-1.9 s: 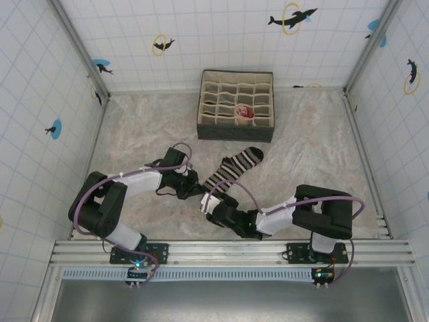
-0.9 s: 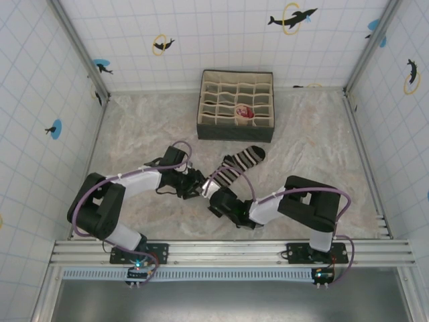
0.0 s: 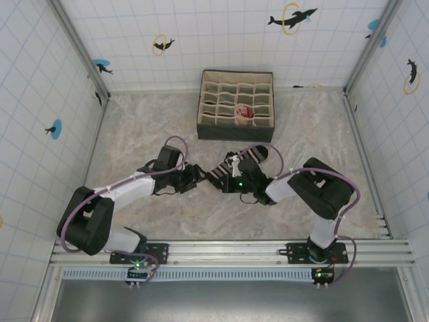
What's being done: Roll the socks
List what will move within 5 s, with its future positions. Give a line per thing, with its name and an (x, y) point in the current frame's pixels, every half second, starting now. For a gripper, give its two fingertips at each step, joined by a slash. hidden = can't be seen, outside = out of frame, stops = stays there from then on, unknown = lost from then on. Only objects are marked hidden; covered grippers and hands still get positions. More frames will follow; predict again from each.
robot's left gripper: (196, 184)/(208, 176) (198, 184)/(208, 179) (203, 180)/(210, 177) (209, 178)/(214, 176) (211, 176)/(212, 176) (210, 175)/(211, 175) (210, 180)/(210, 180) (208, 180)/(209, 180) (194, 175)/(209, 167) (190, 178)/(204, 170) (196, 183)/(204, 178)
robot's right gripper: (214, 182)/(215, 182) (215, 184)/(215, 184) (216, 183)/(217, 183) (217, 182)/(217, 182) (217, 179)/(222, 182) (215, 186)/(230, 181) (208, 192)/(218, 180) (211, 187)/(214, 184) (204, 189)/(205, 188) (211, 185)/(211, 185) (213, 185)/(214, 185)

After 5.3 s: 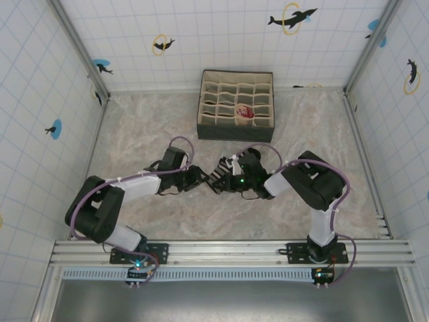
robot's left gripper: (200, 183)/(208, 178) (206, 184)/(211, 180) (211, 179)/(211, 179) (208, 180)/(208, 180) (207, 182)/(208, 182) (206, 183)/(207, 183) (197, 179)/(210, 170) (189, 178)/(201, 168) (191, 178)/(201, 169) (202, 182)/(212, 176) (208, 178)/(216, 173)
robot's right gripper: (214, 185)/(214, 185) (214, 184)/(215, 184) (215, 182)/(221, 183) (216, 190)/(231, 180) (216, 201)/(225, 187) (215, 190)/(219, 184) (214, 187)/(215, 186) (212, 185)/(213, 184) (216, 186)/(217, 186) stops

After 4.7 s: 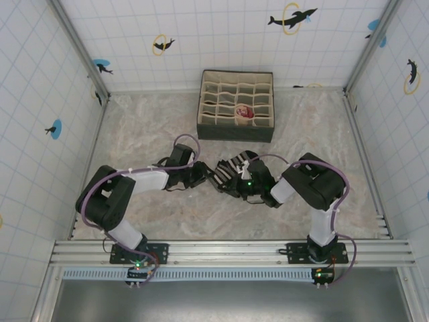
robot's left gripper: (205, 179)/(213, 173) (210, 179)/(216, 175) (212, 176)/(213, 175) (209, 179)/(210, 178) (208, 180)/(209, 180) (206, 180)/(208, 180) (192, 180)/(209, 170) (184, 179)/(199, 169) (194, 177)/(205, 171) (205, 179)/(213, 175) (212, 179)/(213, 178)
robot's right gripper: (219, 187)/(220, 187) (219, 186)/(220, 187) (217, 182)/(225, 185) (216, 187)/(229, 180) (205, 198)/(214, 186) (209, 189)/(213, 185) (212, 187)/(213, 186) (214, 184)/(215, 183) stops

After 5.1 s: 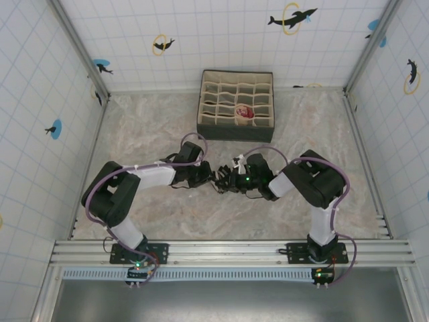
robot's left gripper: (213, 178)/(213, 177) (207, 177)/(208, 177) (203, 178)/(204, 177) (201, 180)/(202, 179) (187, 179)/(201, 170) (189, 179)/(200, 171) (201, 182)/(211, 176) (211, 181)/(222, 177) (219, 177)/(223, 175) (217, 172)/(218, 171) (203, 174)/(204, 174)
robot's right gripper: (216, 184)/(217, 184) (209, 185)/(220, 182) (206, 195)/(218, 184) (208, 184)/(209, 183) (213, 182)/(215, 181) (217, 182)/(218, 182) (224, 183)/(225, 184) (228, 183)/(229, 184) (229, 183)/(229, 184) (225, 178)/(234, 180) (204, 187)/(217, 178)

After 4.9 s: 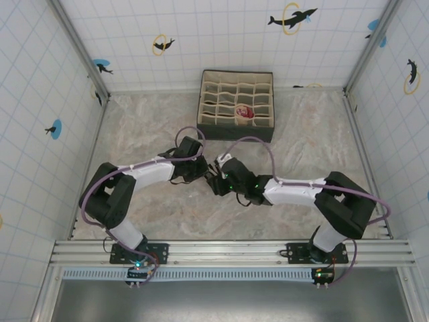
black and white striped socks: (228, 176) (221, 177) (216, 177) (212, 177) (211, 177) (211, 178) (215, 179) (220, 179) (225, 180) stops
robot's left gripper: (205, 171)/(206, 171) (201, 176)/(202, 175) (200, 177)/(201, 176) (190, 176)/(204, 166) (184, 175)/(197, 164) (180, 177)/(193, 166) (186, 177)/(197, 168) (201, 181)/(211, 175) (212, 176)/(213, 176) stops
robot's right gripper: (209, 181)/(222, 174) (207, 195)/(216, 183) (207, 187)/(211, 183) (198, 188)/(200, 187) (202, 184)/(204, 183) (204, 183)/(206, 183) (212, 186)/(213, 187) (215, 187)/(216, 187) (217, 185)/(218, 186) (224, 177)/(233, 178) (241, 182)/(251, 182)

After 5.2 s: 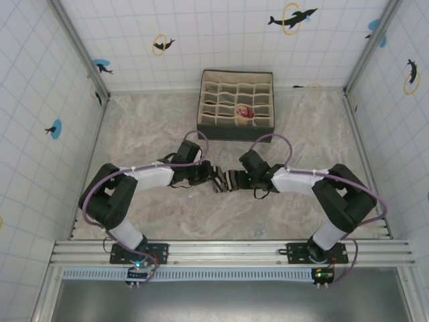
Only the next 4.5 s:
black and white striped socks: (228, 180) (225, 172) (219, 172) (218, 173) (218, 172) (217, 172) (216, 170) (214, 166) stops
robot's left gripper: (215, 176)/(216, 176) (214, 175)/(215, 175) (209, 177)/(210, 176) (207, 176)/(208, 176) (207, 177)/(208, 176) (206, 176)/(207, 176) (205, 175)/(206, 175) (197, 177)/(210, 169) (199, 170)/(211, 163) (199, 170)/(210, 162)
robot's right gripper: (239, 181)/(244, 181) (234, 164)/(235, 164) (227, 162)/(235, 161) (217, 188)/(230, 178) (212, 195)/(221, 184) (212, 190)/(218, 181) (215, 185)/(216, 184) (214, 180)/(215, 179) stops

